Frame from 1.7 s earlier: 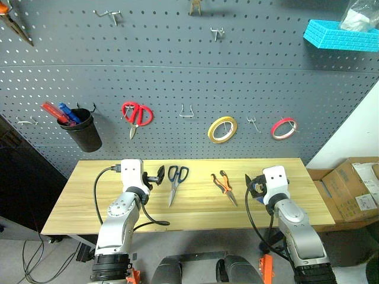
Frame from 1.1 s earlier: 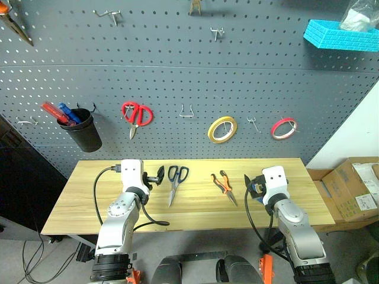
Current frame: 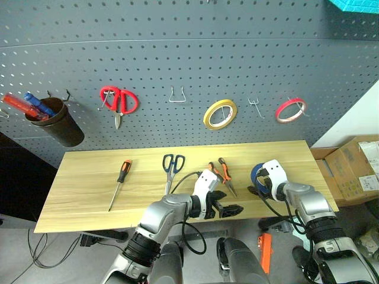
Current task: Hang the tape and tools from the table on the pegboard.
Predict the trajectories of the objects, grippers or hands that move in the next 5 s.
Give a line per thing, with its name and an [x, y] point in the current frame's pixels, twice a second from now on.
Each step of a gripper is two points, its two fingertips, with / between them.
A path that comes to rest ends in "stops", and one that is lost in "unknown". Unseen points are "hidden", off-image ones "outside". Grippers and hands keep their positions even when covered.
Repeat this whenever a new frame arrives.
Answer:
blue tape roll: [264, 176] [266, 174] [276, 170] [288, 157] [272, 125] [260, 130] [248, 134] [245, 134] [249, 126] [257, 118] [261, 115]
orange-handled pliers: [223, 176] [224, 174] [223, 175] [222, 180] [220, 185] [219, 186] [218, 187] [218, 187] [222, 184] [226, 177] [226, 172]
blue-handled scissors: [172, 171] [171, 169] [171, 168] hidden [171, 185] [170, 186] [169, 188] [170, 187] [172, 182] [175, 173] [175, 170]
left gripper: [227, 195]/[243, 208] [226, 196]/[243, 209] [220, 187]/[236, 202] [211, 163]/[226, 179] [219, 140]/[235, 152] [217, 142]/[233, 153] [216, 143]/[232, 154] [212, 144]/[228, 155] [198, 168]/[215, 176] [185, 198]/[205, 202] [188, 191]/[207, 195]
right gripper: [248, 188]/[264, 176] [255, 183]/[265, 175] [264, 179]/[270, 174] [269, 170]/[275, 164] [254, 140]/[260, 133] [246, 145]/[251, 138] [238, 150]/[243, 143] [236, 160]/[247, 146] [227, 176]/[243, 161] [220, 184]/[232, 173] [224, 182]/[234, 173]

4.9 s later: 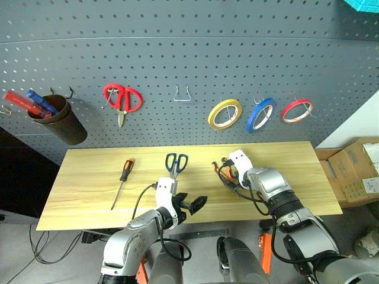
blue tape roll: [261, 115] [261, 115] [260, 117] [262, 123] [265, 130] [262, 130] [263, 130] [262, 129] [258, 125] [258, 121] [258, 120]
orange-handled pliers: [227, 175] [223, 164] [216, 146] [205, 111] [194, 75] [198, 92] [203, 104] [200, 103] [195, 100] [194, 95] [194, 95]
blue-handled scissors: [175, 170] [175, 169] [176, 170] [179, 174] [183, 178] [183, 178] [184, 178] [182, 178] [179, 176] [178, 173] [173, 165]
left gripper: [188, 193]/[207, 197] [187, 183]/[207, 187] [182, 169]/[201, 172] [181, 151]/[199, 151] [179, 133]/[197, 130] [180, 133]/[198, 131] [176, 136]/[195, 134] [160, 160]/[181, 159] [161, 187]/[181, 186] [168, 189]/[186, 187] [165, 180]/[177, 178]
right gripper: [225, 183]/[235, 175] [221, 174]/[230, 166] [214, 157]/[226, 149] [200, 122]/[211, 117] [187, 87]/[196, 86] [187, 103]/[201, 100] [192, 120]/[210, 113] [196, 155]/[213, 137] [193, 183]/[202, 157] [198, 193]/[203, 165] [199, 188]/[207, 161]

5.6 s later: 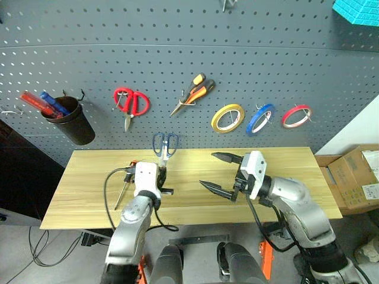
blue tape roll: [261, 120] [262, 121] [264, 123] [267, 124] [264, 125] [262, 121] [261, 117] [263, 121] [265, 124] [264, 127] [261, 128]
orange-handled pliers: [194, 94] [197, 95] [200, 96] [204, 97] [201, 98] [196, 94] [192, 89] [197, 93] [201, 97] [202, 100] [199, 101]
blue-handled scissors: [165, 152] [154, 142] [148, 130] [141, 118] [140, 113] [134, 111] [126, 107] [132, 109] [138, 110] [141, 112] [139, 115]
orange and black screwdriver: [127, 182] hidden hidden hidden [133, 181] [128, 179] [121, 167] [106, 115] [91, 64] [84, 51] [81, 70]
left gripper: [160, 167]/[164, 167] [147, 158]/[155, 158] [138, 146]/[152, 147] [129, 134]/[149, 136] [115, 157]/[142, 160] [110, 178]/[134, 180] [112, 165]/[133, 165] [100, 112]/[115, 112] [87, 59]/[97, 59] [83, 47]/[89, 46] [81, 67]/[86, 66]
right gripper: [199, 180]/[211, 154] [199, 169]/[214, 145] [198, 156]/[216, 135] [198, 143]/[219, 124] [179, 162]/[199, 140] [149, 179]/[166, 156] [151, 170]/[168, 151] [147, 140]/[167, 124] [142, 109]/[165, 97] [147, 93]/[171, 83] [159, 97]/[182, 88]

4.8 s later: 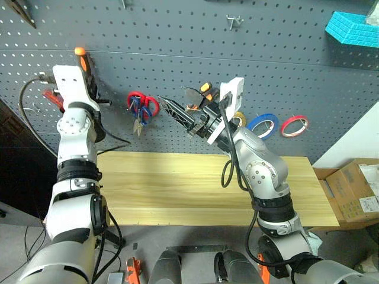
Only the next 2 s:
orange and black screwdriver: [88, 78] [70, 58] [57, 68] [77, 95] [87, 99]
left gripper: [88, 75]/[93, 75] [70, 54]/[76, 53] [55, 65]/[61, 64] [71, 89]/[81, 88] [66, 89]/[92, 86]
right gripper: [158, 96]/[181, 87] [160, 99]/[184, 89] [162, 101]/[185, 90] [162, 103]/[185, 92] [164, 105]/[187, 92]

